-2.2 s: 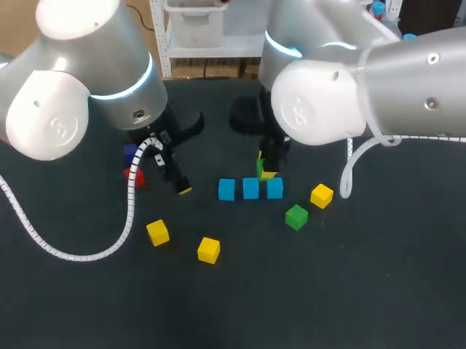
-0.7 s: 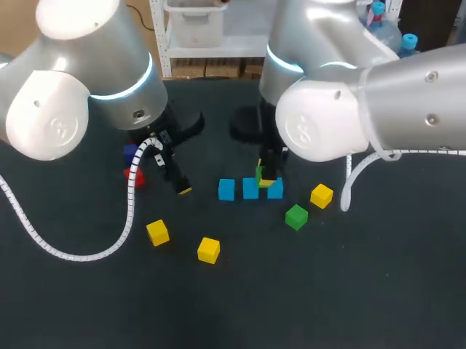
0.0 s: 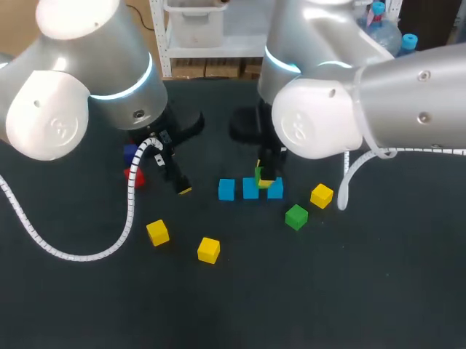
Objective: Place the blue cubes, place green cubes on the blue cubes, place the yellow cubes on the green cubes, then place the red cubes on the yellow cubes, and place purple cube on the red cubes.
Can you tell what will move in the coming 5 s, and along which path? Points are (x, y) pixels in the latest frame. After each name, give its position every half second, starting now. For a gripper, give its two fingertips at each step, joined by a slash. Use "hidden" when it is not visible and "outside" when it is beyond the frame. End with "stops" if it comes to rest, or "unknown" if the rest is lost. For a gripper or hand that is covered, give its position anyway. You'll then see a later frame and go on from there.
robot's right gripper: (264, 184)/(263, 173) (264, 184)/(263, 173) (265, 183)/(263, 172) (266, 184)/(264, 173) (265, 184)/(264, 173) (265, 191)/(262, 161) (294, 181)/(285, 148) (323, 202)/(303, 168) (321, 214)/(295, 183) (317, 222)/(290, 194) (314, 226)/(286, 197)

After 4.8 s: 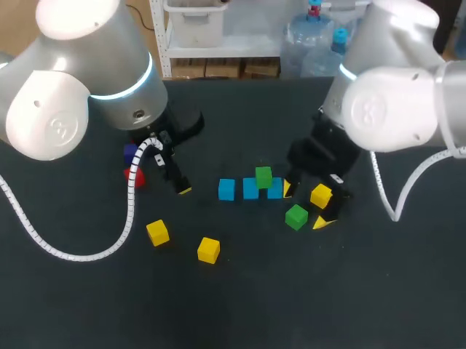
green cube: (296, 217) (296, 217) (296, 218) (291, 220) (279, 225) (266, 234) (251, 237) (247, 238) stops
robot's right gripper: (316, 226)/(288, 197) (313, 230)/(286, 200) (305, 227)/(289, 208) (302, 223)/(293, 213) (285, 231)/(277, 219) (271, 240)/(267, 226) (257, 244)/(252, 232) (249, 244)/(244, 229) (260, 235)/(249, 199) (302, 204)/(298, 166) (333, 185)/(331, 146)

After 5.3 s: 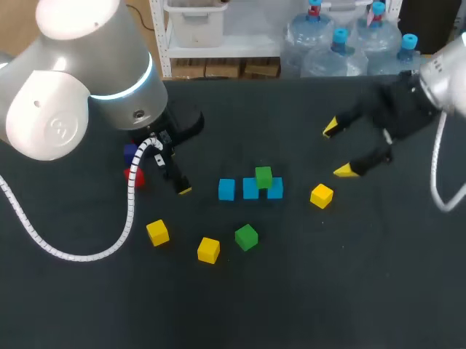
robot's left gripper: (169, 156)/(184, 189) (169, 156)/(184, 189) (201, 168)/(217, 208) (225, 174)/(239, 216) (224, 175)/(237, 216) (235, 186)/(250, 229) (262, 205)/(282, 251) (241, 225)/(264, 268) (240, 221)/(262, 261) (239, 223)/(261, 261) (236, 218)/(258, 254)
robot's right gripper: (337, 172)/(327, 135) (345, 161)/(329, 129) stops

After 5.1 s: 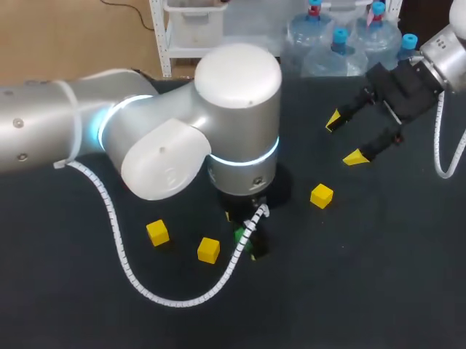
green cube: (246, 238) (245, 236) (245, 234) (242, 220) (239, 199) (231, 190) (240, 185) (240, 186) (240, 185) stops
robot's left gripper: (234, 218)/(256, 254) (232, 217)/(253, 253) (237, 224)/(252, 248) (245, 226)/(252, 239) (246, 201)/(251, 215) (230, 185)/(232, 199) (238, 181)/(240, 193) stops

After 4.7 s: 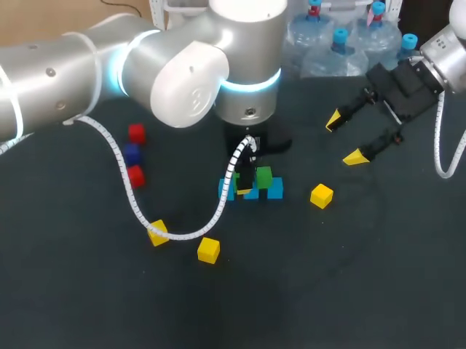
robot's left gripper: (240, 179)/(242, 190) (238, 179)/(241, 191) (238, 180)/(240, 191) (238, 178)/(240, 190) (238, 177)/(240, 188) (238, 177)/(240, 188) (237, 171)/(242, 195) (240, 157)/(247, 191) (230, 156)/(238, 194) (230, 163)/(238, 203) (234, 192)/(235, 237)

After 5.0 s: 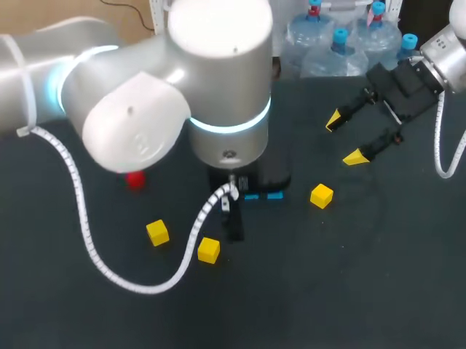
robot's left gripper: (234, 192)/(235, 237) (228, 232)/(228, 277) (213, 236)/(212, 280) (215, 241)/(212, 284) (213, 239)/(209, 282) (213, 233)/(208, 276) (212, 243)/(210, 265) (216, 229)/(211, 270) (212, 227)/(206, 268) (210, 235)/(205, 268) (209, 242)/(207, 258)

